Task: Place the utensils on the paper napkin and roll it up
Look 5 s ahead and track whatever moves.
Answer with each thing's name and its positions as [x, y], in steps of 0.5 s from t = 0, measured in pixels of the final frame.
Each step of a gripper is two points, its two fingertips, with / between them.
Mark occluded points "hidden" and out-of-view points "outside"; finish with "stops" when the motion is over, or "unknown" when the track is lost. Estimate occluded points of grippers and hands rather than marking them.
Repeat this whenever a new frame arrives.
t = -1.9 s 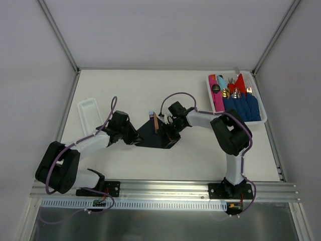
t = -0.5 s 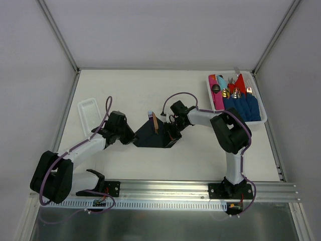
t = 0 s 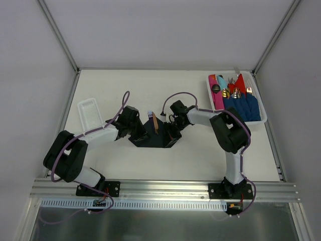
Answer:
robot's left gripper: [150, 137]/[150, 137] [152, 139]/[152, 139] [152, 140]/[153, 139] [152, 140]/[153, 139] [152, 139]/[153, 138] [159, 134]/[159, 134] stops
robot's right gripper: [164, 146]/[164, 146] [164, 146]/[164, 146] [162, 140]/[162, 140] [161, 141]/[161, 141] [162, 141]/[162, 141] [162, 141]/[162, 141] [162, 141]/[162, 141] [162, 141]/[163, 141] [166, 133]/[171, 132] [175, 133]/[182, 133] [170, 135]/[175, 136]

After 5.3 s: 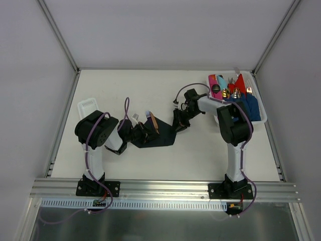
robot's left gripper: [159, 135]/[159, 135] [159, 135]/[159, 135] [159, 136]/[159, 135] [157, 134]/[157, 134] [154, 133]/[154, 133] [150, 142]/[150, 142] [151, 141]/[151, 141] [151, 141]/[151, 141] [150, 141]/[151, 141] [148, 143]/[148, 143] [147, 140]/[147, 140]
robot's right gripper: [171, 133]/[171, 133] [162, 133]/[162, 133] [157, 136]/[157, 136] [158, 136]/[158, 136] [158, 136]/[158, 136] [158, 136]/[158, 136] [154, 135]/[154, 135] [153, 136]/[153, 136] [148, 134]/[152, 136] [147, 133]/[152, 136] [145, 131]/[151, 136]

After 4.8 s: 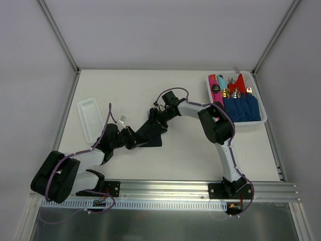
robot's left gripper: [147, 140]/[147, 140] [149, 137]/[149, 137] [150, 133]/[150, 133] [147, 138]/[147, 138] stops
robot's right gripper: [145, 132]/[151, 136] [144, 131]/[151, 136] [144, 130]/[150, 136] [144, 129]/[151, 135] [147, 122]/[149, 123] [147, 126]/[147, 126] [149, 126]/[149, 126] [153, 125]/[153, 125] [151, 124]/[154, 124] [153, 125]/[154, 125] [153, 133]/[154, 133]

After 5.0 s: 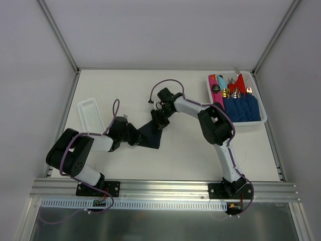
robot's left gripper: [147, 138]/[147, 138] [148, 132]/[149, 132] [152, 142]/[152, 142] [151, 143]/[151, 143] [151, 143]/[151, 143] [151, 143]/[151, 143] [151, 143]/[151, 143] [151, 143]/[151, 143] [151, 143]/[151, 143] [151, 145]/[151, 144] [149, 145]/[149, 145]
robot's right gripper: [153, 133]/[154, 133] [153, 133]/[154, 133] [153, 133]/[153, 133] [155, 131]/[155, 131] [157, 132]/[157, 132] [153, 137]/[153, 137] [156, 135]/[156, 135] [162, 127]/[162, 127] [165, 121]/[167, 122] [164, 128]/[166, 128] [160, 133]/[161, 133]

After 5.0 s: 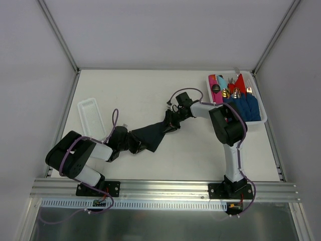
robot's left gripper: [149, 145]/[149, 145] [149, 145]/[149, 145] [149, 145]/[149, 145] [143, 143]/[144, 142] [128, 134]/[132, 131] [131, 131]/[135, 128] [139, 128]/[143, 126] [141, 130]/[145, 127] [136, 131]/[139, 127] [135, 132]/[136, 131] [137, 130]/[137, 130]

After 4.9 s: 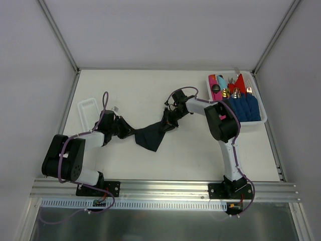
dark navy paper napkin: [151, 136] [150, 136] [151, 135] [151, 135] [151, 135] [151, 135] [150, 136] [151, 135] [154, 135] [157, 135] [160, 137]
robot's left gripper: [137, 131]/[137, 131] [134, 138]/[137, 135] [136, 139]/[138, 135] [139, 132]/[141, 128] [143, 126]/[145, 122] [140, 135]/[142, 131] [138, 138]/[139, 136] [138, 133]/[138, 132] [147, 132]/[147, 132] [159, 135]/[159, 135] [167, 143]/[167, 143]

